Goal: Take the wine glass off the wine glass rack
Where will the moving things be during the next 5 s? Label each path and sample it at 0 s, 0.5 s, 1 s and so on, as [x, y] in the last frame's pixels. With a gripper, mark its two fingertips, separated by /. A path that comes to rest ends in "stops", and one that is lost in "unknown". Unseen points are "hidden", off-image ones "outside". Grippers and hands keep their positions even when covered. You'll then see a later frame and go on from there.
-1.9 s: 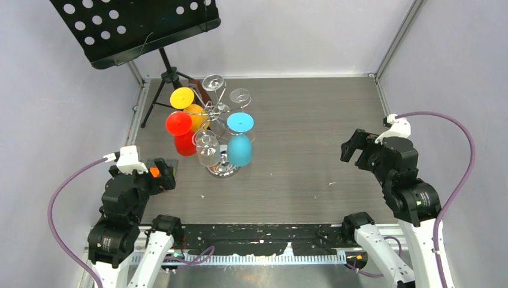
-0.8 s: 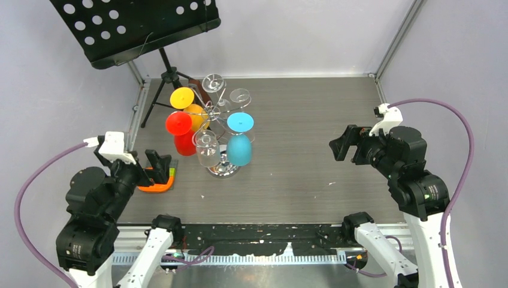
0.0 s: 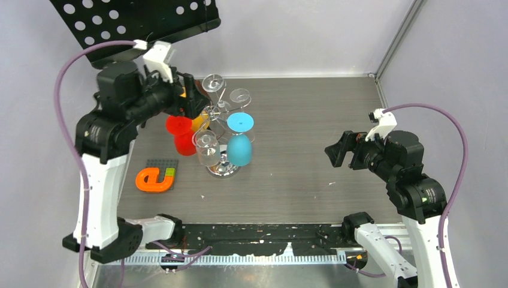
robot's left gripper: [185, 92]/[208, 99] [194, 98]/[213, 103] [204, 103]/[218, 106] [209, 107]/[215, 108] [209, 105]/[215, 106] [211, 105]/[212, 105] [211, 105]/[212, 105] [212, 107]/[212, 107] [209, 92]/[209, 92] [204, 91]/[212, 93] [178, 100]/[205, 107]
robot's right gripper: [327, 148]/[350, 147] [327, 151]/[351, 149] [327, 151]/[350, 150] [327, 151]/[350, 150] [326, 152]/[350, 151] [325, 153]/[349, 152] [324, 154]/[347, 153] [324, 154]/[348, 153] [324, 154]/[347, 153] [323, 153]/[346, 152] [313, 128]/[334, 124]

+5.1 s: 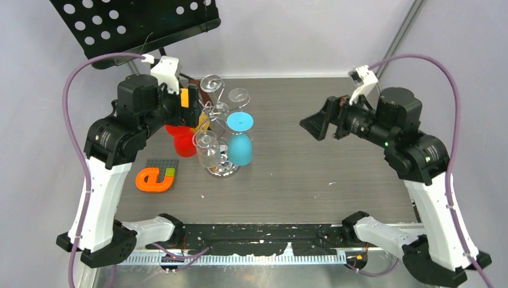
robot's left gripper: [171, 104]/[200, 110] [154, 122]/[184, 125] [134, 140]/[165, 142] [133, 145]/[164, 147] [131, 148]/[162, 149] [128, 149]/[160, 150] [127, 149]/[159, 150] stops
robot's right gripper: [301, 121]/[321, 115] [251, 106]/[269, 103] [220, 95]/[237, 98] [207, 91]/[222, 98] [197, 97]/[211, 105] [195, 96]/[208, 104] [194, 99]/[207, 106] [192, 101]/[204, 107] [197, 105]/[201, 107] [200, 106]/[202, 107] [205, 104]/[207, 105]

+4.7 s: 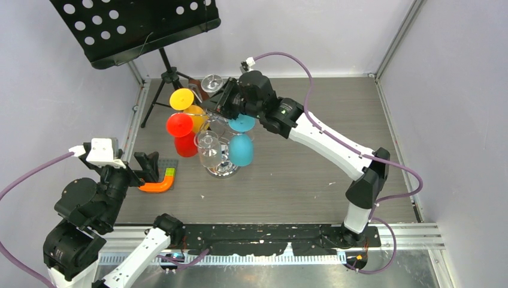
blue wine glass: [241, 139] [244, 139] [248, 137] [251, 134] [253, 133] [254, 132] [257, 130] [268, 127] [282, 127] [294, 133] [304, 138]
chrome wine glass rack: [221, 135] [222, 135] [223, 134] [224, 133] [225, 133] [226, 132] [229, 130] [239, 125] [252, 122] [264, 128] [273, 134]
red wine glass: [183, 134] [186, 133] [189, 131] [192, 130] [194, 130] [196, 130] [199, 129] [208, 124] [220, 122] [234, 128] [244, 134]
yellow wine glass: [189, 110] [191, 109] [193, 108] [196, 107] [197, 107] [197, 107] [200, 105] [210, 99] [222, 96] [236, 101] [246, 107]
clear wine glass: [209, 149] [212, 147] [215, 145] [219, 143] [222, 143] [225, 142] [228, 141] [238, 138] [251, 137] [265, 143] [276, 148]
robot's right gripper: [203, 106]/[205, 107] [208, 103]/[209, 104] [211, 99]/[213, 100] [215, 97]/[217, 98] [217, 97]/[219, 98] [218, 96]/[220, 97] [221, 96]/[222, 97] [229, 92]/[230, 93] [246, 85]/[247, 86] [265, 96]/[266, 96] [274, 101]/[275, 101]

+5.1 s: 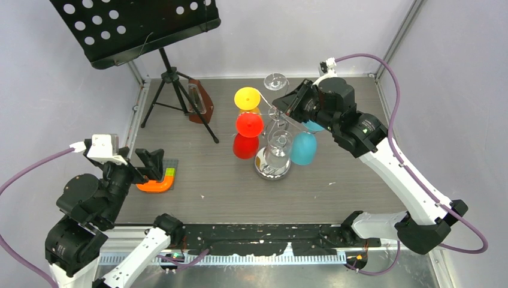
robot's left gripper: [131, 147]/[162, 148] [132, 147]/[164, 148] [133, 147]/[164, 148] [133, 147]/[165, 148] [133, 147]/[164, 148] [134, 147]/[165, 149] [135, 148]/[166, 149] [136, 148]/[167, 149] [137, 147]/[168, 149] [145, 145]/[175, 149] [155, 145]/[184, 151]
robot's right gripper: [275, 102]/[277, 102] [279, 98]/[280, 99] [280, 97]/[281, 98] [279, 97]/[280, 98] [279, 99]/[280, 100] [277, 99]/[278, 100] [274, 97]/[279, 100] [271, 77]/[280, 83] [273, 72]/[284, 78] [308, 77]/[326, 80] [323, 97]/[343, 100]

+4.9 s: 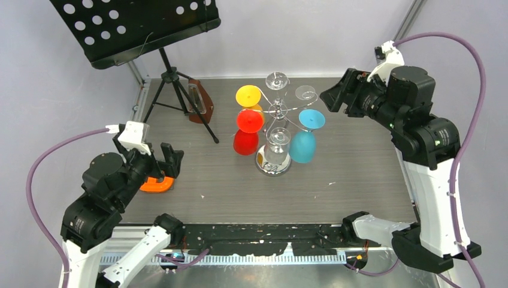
blue wine glass: [306, 137] [306, 137] [306, 137] [306, 136] [310, 134] [311, 134] [312, 134] [312, 135] [309, 134] [305, 132] [306, 123]
robot's left gripper: [154, 145]/[183, 150] [162, 148]/[189, 156] [164, 149]/[191, 158] [164, 150]/[191, 159] [164, 151]/[191, 160] [164, 151]/[191, 160] [163, 153]/[190, 162] [162, 153]/[189, 162] stops
robot's right gripper: [323, 95]/[343, 97] [320, 113]/[333, 118] [318, 113]/[326, 121] [317, 115]/[321, 119] [318, 118]/[318, 118] [320, 116]/[320, 116] [320, 117]/[320, 117] [320, 121]/[320, 122] [316, 122]/[316, 122] [311, 117]/[312, 118] [312, 108]/[312, 108]

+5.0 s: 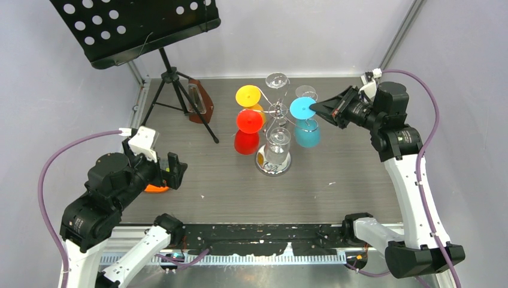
blue wine glass: [306, 123] [316, 118] [322, 122] [340, 118] [328, 99] [291, 95] [263, 105] [237, 112] [215, 122] [205, 130] [206, 130]
robot's left gripper: [159, 154]/[187, 164] [159, 154]/[187, 164] [161, 153]/[188, 162] [165, 150]/[191, 161] [170, 143]/[196, 155] [173, 133]/[197, 145] [184, 132]/[203, 144] [198, 135]/[212, 147] [210, 147]/[220, 156] [215, 150]/[222, 156] [220, 156]/[221, 157]
robot's right gripper: [312, 107]/[312, 108] [324, 103]/[324, 103] [331, 111]/[331, 111] [345, 109]/[345, 109] [331, 95]/[331, 95] [289, 102]/[289, 102] [264, 125]/[264, 124] [240, 154]/[240, 154] [219, 164]/[219, 163] [214, 172]/[214, 172] [212, 170]/[212, 169]

